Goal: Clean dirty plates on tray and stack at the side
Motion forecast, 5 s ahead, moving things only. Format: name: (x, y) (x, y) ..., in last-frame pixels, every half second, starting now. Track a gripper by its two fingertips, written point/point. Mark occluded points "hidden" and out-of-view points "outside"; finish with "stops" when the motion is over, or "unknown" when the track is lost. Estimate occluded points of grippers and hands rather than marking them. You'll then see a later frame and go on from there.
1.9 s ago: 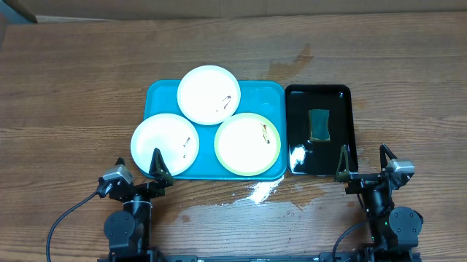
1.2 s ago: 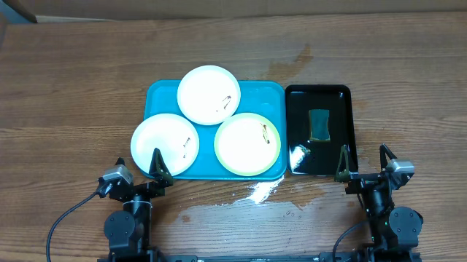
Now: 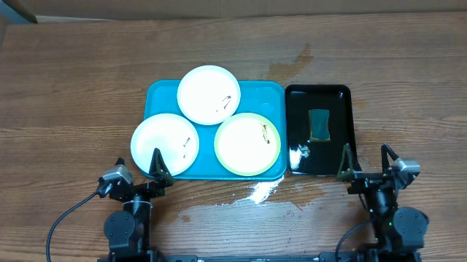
green and yellow sponge: (320, 125) (320, 125) (320, 125) (320, 125) (320, 125) (320, 125) (320, 125) (320, 126) (320, 127) (322, 138) (323, 145)
robot's left gripper: (123, 159)/(156, 149) (119, 160)/(151, 149) (115, 150)/(155, 144) (153, 119)/(183, 113) (206, 137)/(222, 137) (207, 145)/(225, 146) (209, 140)/(226, 141) (210, 146)/(222, 146) stops
robot's right gripper: (349, 145)/(384, 146) (356, 112)/(395, 121) (337, 111)/(362, 119) (319, 116)/(347, 120) (313, 117)/(340, 121) (308, 116)/(332, 119) (308, 112)/(331, 115) (308, 113)/(328, 115) (316, 115)/(320, 115) (316, 125)/(329, 127) (312, 138)/(339, 142)

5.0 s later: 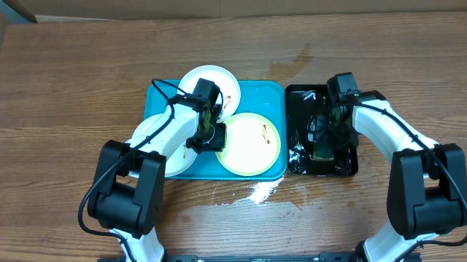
green and yellow sponge: (323, 145) (321, 147) (321, 149) (320, 149) (321, 149) (321, 150) (321, 150) (320, 148) (319, 137) (320, 132) (322, 133)
robot's left gripper: (211, 148)/(221, 148) (210, 148)/(221, 148) (212, 148)/(220, 148) (210, 149)/(220, 149) (210, 149)/(220, 149) (214, 148)/(218, 147) (213, 147)/(219, 147) (215, 147)/(217, 147) (217, 146)/(217, 146) (208, 144)/(208, 144) (206, 144)/(206, 144)
robot's right gripper: (312, 138)/(339, 142) (310, 153)/(333, 157) (313, 148)/(331, 151) (319, 152)/(325, 153) (314, 138)/(332, 141) (305, 138)/(334, 143) (307, 142)/(331, 146) (313, 144)/(322, 146) (318, 139)/(318, 139) (320, 126)/(321, 127) (321, 132)/(322, 132)

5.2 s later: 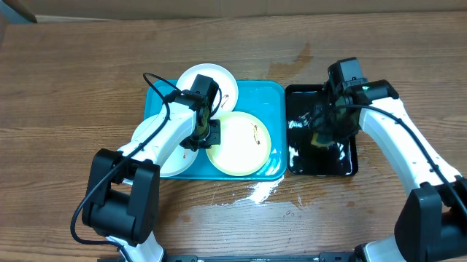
green and yellow sponge: (323, 133) (315, 130) (307, 126) (275, 126) (250, 131) (252, 138) (252, 140) (252, 143) (250, 148) stops
robot's right gripper: (323, 129)/(323, 129) (324, 124)/(324, 124) (312, 124)/(313, 125) (272, 126)/(273, 126) (253, 133)/(253, 133) (255, 141)/(255, 140) (249, 145)/(258, 141) (248, 147)/(266, 137) (254, 157)/(262, 153) (254, 160)/(264, 154) (260, 156)/(260, 156)

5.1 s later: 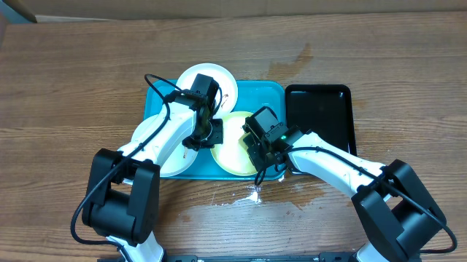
green and yellow sponge: (252, 147) (252, 140) (251, 133) (251, 132) (252, 132) (252, 131) (250, 128) (249, 121) (251, 110) (251, 104) (248, 108)
robot's right gripper: (260, 154)/(261, 154) (261, 148)/(261, 148) (260, 138)/(260, 138) (262, 138)/(262, 138) (262, 138)/(262, 138) (263, 135)/(263, 135) (259, 129)/(260, 129) (258, 125)/(258, 125) (260, 121)/(261, 121) (260, 114)/(260, 114) (256, 119)/(256, 119)

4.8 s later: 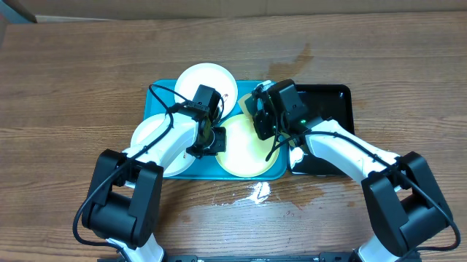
yellow-green plate: (247, 146) (247, 146) (247, 146) (248, 146) (248, 146) (248, 148) (244, 146) (238, 134) (232, 119) (228, 112) (228, 105)
green and yellow sponge: (249, 106) (246, 110) (243, 110) (253, 105) (262, 101) (310, 104) (334, 122) (330, 131) stops
robot's left gripper: (215, 151)/(215, 151) (215, 151)/(215, 151) (215, 151)/(215, 151) (216, 151)/(216, 151) (216, 151)/(216, 151) (214, 152)/(215, 152) (214, 147)/(214, 147) (207, 132)/(207, 131) (198, 117)/(198, 117) (190, 114)/(190, 114) (197, 101)/(197, 101)
robot's right gripper: (257, 118)/(257, 118) (254, 122)/(254, 122) (252, 121)/(252, 121) (262, 124)/(262, 124) (272, 125)/(272, 125) (322, 109)/(322, 109) (334, 118)/(347, 121) (324, 116)/(358, 123) stops

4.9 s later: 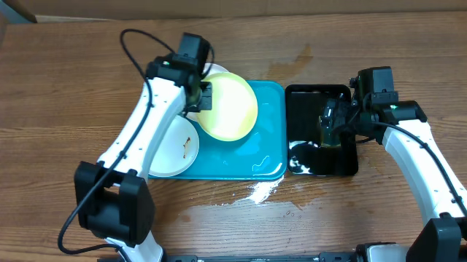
yellow-green plate: (225, 106) (238, 98) (249, 93) (235, 90) (185, 85) (135, 81) (125, 93) (115, 105) (109, 112) stops
robot's left gripper: (194, 103)/(194, 103) (214, 90)/(214, 90) (230, 85)/(230, 85) (238, 86)/(238, 86) (215, 80)/(215, 80) (99, 94)/(99, 94) (87, 117)/(87, 117) (79, 123)/(96, 112) (107, 124)/(126, 113) (126, 138)/(146, 133) (132, 147)/(145, 143)

